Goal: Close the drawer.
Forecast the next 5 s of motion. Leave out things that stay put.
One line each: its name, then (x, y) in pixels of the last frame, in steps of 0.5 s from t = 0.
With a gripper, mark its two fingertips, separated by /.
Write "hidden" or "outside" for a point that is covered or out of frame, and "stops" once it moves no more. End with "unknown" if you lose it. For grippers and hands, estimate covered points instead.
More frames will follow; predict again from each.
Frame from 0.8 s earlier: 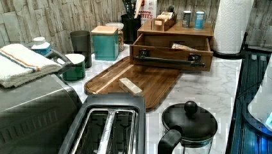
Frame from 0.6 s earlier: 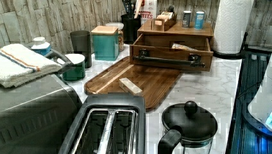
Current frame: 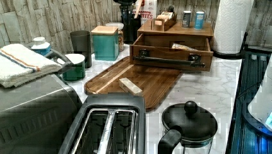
wooden drawer with metal handle: (172, 51) (172, 51) (172, 51) (172, 51) (172, 51) (172, 51) (172, 51) (172, 51) (173, 47) (174, 44) (174, 42)
robot gripper: (129, 31)/(127, 30) (130, 43)/(129, 41) (130, 49)/(128, 48) (129, 54)/(127, 53) (138, 63)/(136, 62) (158, 72)/(155, 71) (163, 71)/(161, 71) (165, 69)/(163, 68) (165, 66)/(163, 65) (164, 61)/(162, 61) (166, 56)/(164, 55)

